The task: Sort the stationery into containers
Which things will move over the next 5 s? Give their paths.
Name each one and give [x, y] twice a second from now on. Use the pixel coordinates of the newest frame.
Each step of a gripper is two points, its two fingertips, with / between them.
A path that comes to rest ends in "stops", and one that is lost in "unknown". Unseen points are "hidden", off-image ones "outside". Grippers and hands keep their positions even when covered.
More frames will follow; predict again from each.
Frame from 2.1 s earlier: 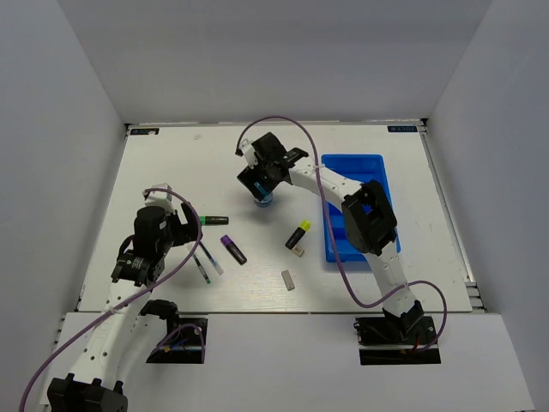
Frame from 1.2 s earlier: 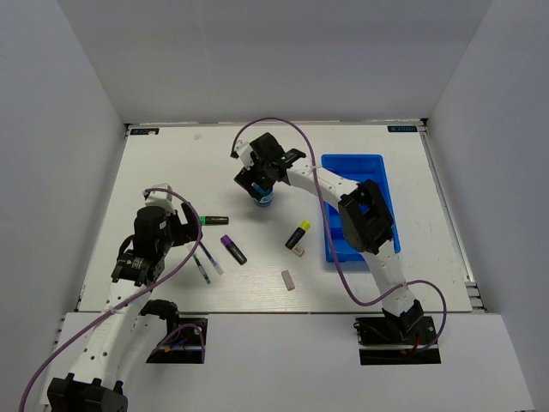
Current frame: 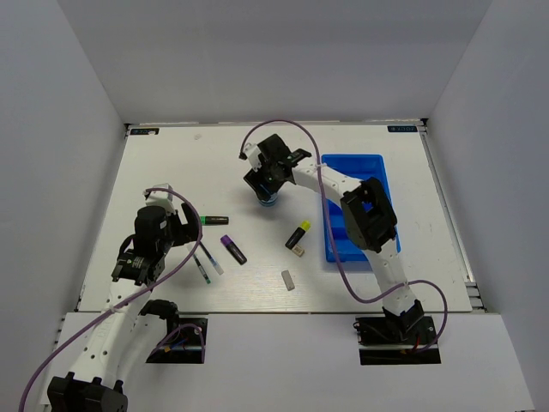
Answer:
small round blue container: [268, 197] [295, 176] [356, 167] [358, 169] [358, 167] [357, 169] stops
robot's left gripper: [171, 227]/[198, 223] [183, 226]/[191, 225] [185, 228]/[194, 227] [185, 229]/[195, 227] [185, 229]/[195, 228] [186, 229]/[196, 228] [184, 232]/[202, 229] [201, 224]/[201, 224] [204, 228]/[214, 213] [207, 230]/[214, 216] [208, 226]/[211, 219]
robot's right gripper: [260, 197]/[271, 184] [282, 166]/[298, 152] [348, 162]/[370, 157] [350, 165]/[370, 164] [350, 161]/[368, 162] [351, 163]/[369, 164] [347, 168]/[367, 169] [360, 165]/[360, 165] [356, 191]/[361, 189] [357, 195]/[362, 194] [360, 195]/[365, 194]

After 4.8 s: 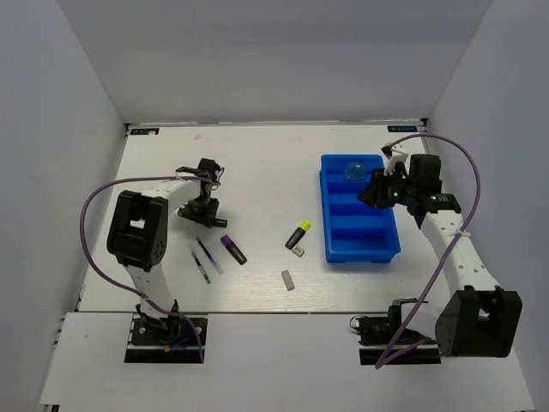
green-capped highlighter: [211, 221] [214, 214] [284, 182] [323, 180] [350, 181] [353, 189] [356, 196] [356, 196] hidden hidden hidden
robot's left gripper: [208, 227]/[211, 218] [212, 217]/[216, 211] [305, 179]/[312, 179] [350, 178]/[355, 184] [349, 178]/[353, 184] [343, 170]/[355, 187] [284, 164]/[301, 172] [207, 258]/[228, 249] [203, 267]/[224, 257] stops
robot's right gripper: [359, 196]/[364, 195] [362, 198]/[368, 197] [380, 198]/[380, 198] [385, 198]/[385, 198] [387, 200]/[387, 200] [375, 199]/[389, 200] [350, 202]/[352, 201] [319, 224]/[315, 208] [310, 228]/[299, 215] [303, 233]/[295, 225] [300, 231]/[295, 226]

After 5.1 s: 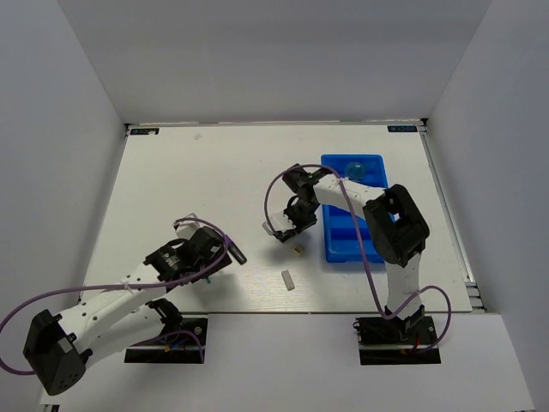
yellow-capped highlighter: [293, 230] [290, 227] [288, 226] [286, 223] [285, 222] [285, 221] [285, 221] [285, 221] [284, 220] [286, 220] [306, 194]
robot's left gripper: [206, 269]/[227, 258] [212, 263]/[233, 251] [211, 266]/[231, 254] [209, 272]/[228, 260] [210, 271]/[230, 259] [229, 255]/[248, 243] [224, 256]/[242, 244] [219, 263]/[238, 251] [215, 264]/[234, 252] [215, 265]/[234, 253] [221, 261]/[241, 250]
robot's right gripper: [299, 230]/[295, 225] [292, 208]/[290, 205] [294, 226]/[287, 214] [292, 224]/[288, 217] [293, 221]/[290, 216] [294, 192]/[293, 186] [292, 223]/[288, 213] [286, 225]/[282, 214] [285, 223]/[283, 218] [287, 223]/[286, 217] [304, 190]/[304, 182]

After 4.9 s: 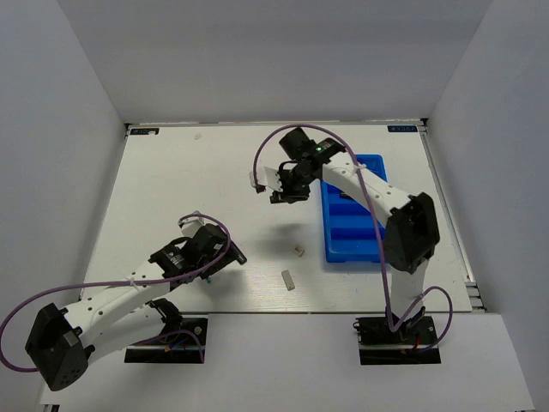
yellow-capped highlighter: [288, 198] [347, 185] [347, 192] [347, 199] stops
purple-capped highlighter: [233, 250] [233, 250] [233, 250] [233, 250] [233, 250] [233, 250] [233, 250] [233, 250] [239, 248] [264, 215] [320, 173]
robot's left gripper: [217, 264]/[236, 253] [230, 256]/[249, 245] [234, 254]/[254, 244] [232, 240]/[248, 235] [224, 240]/[233, 249] [236, 226]/[239, 227] [234, 247]/[255, 238] [227, 248]/[240, 237] [230, 249]/[236, 244] [256, 221]/[264, 217] [307, 170]/[314, 165]
robot's right gripper: [290, 201]/[288, 194] [346, 186]/[346, 179] [354, 191]/[353, 184] [352, 185]/[352, 182] [336, 204]/[345, 185] [332, 225]/[340, 209] [332, 228]/[341, 212] [335, 229]/[345, 214] [339, 227]/[349, 212] [346, 220]/[353, 213] [383, 200]/[383, 200]

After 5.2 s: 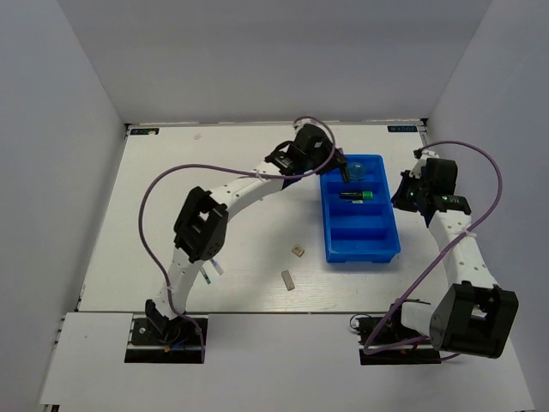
purple-capped highlighter: [342, 166] [332, 179] [339, 184] [343, 187] [344, 193] [345, 198] hidden [345, 198] stops
robot's left gripper: [338, 163]/[345, 159] [334, 175]/[339, 179] [347, 176]/[352, 182] [348, 179]/[353, 185] [352, 174]/[352, 174] [231, 188]/[244, 184] [192, 252]/[202, 244] [182, 269]/[189, 264] [170, 279]/[185, 270] stops
robot's right gripper: [393, 199]/[393, 199] [397, 198]/[397, 198] [395, 197]/[395, 197] [388, 197]/[388, 197] [383, 199]/[384, 199] [347, 185]/[350, 184] [287, 208]/[291, 203] [241, 224]/[243, 222] [205, 253]/[209, 248] [207, 254]/[211, 248] [209, 253]/[212, 248]

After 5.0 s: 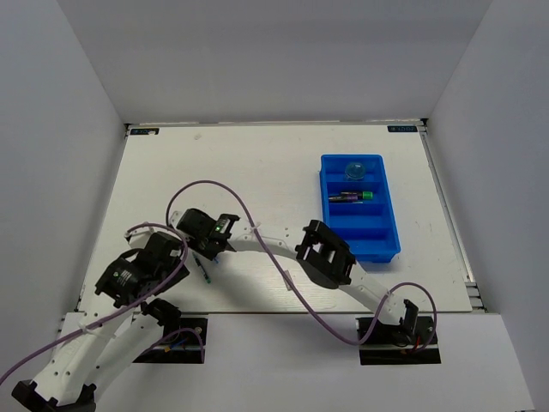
blue pen: [209, 255] [219, 252] [237, 242] [266, 221] [323, 197] [351, 208] [358, 212] [354, 219] stops
green pen: [199, 264] [199, 264] [199, 264] [199, 264] [199, 264] [199, 264] [199, 264] [199, 264] [211, 256] [274, 210] [335, 190]
robot's left gripper: [168, 280]/[183, 270] [169, 285]/[185, 276] [171, 288]/[187, 279] [184, 287]/[199, 278] [196, 282]/[211, 272] [198, 282]/[212, 272] [198, 282]/[212, 271] [194, 277]/[206, 270] [198, 266]/[199, 266] [255, 219]/[256, 219] [351, 198]/[352, 198]
robot's right gripper: [208, 253]/[211, 248] [217, 253]/[217, 253] [245, 247]/[245, 247] [259, 219]/[259, 219] [320, 194]/[320, 194] [358, 214]/[358, 214] [356, 212]/[355, 201] [355, 212]/[356, 195] [355, 213]/[358, 196] [358, 206]/[358, 206] [394, 197]/[394, 197]

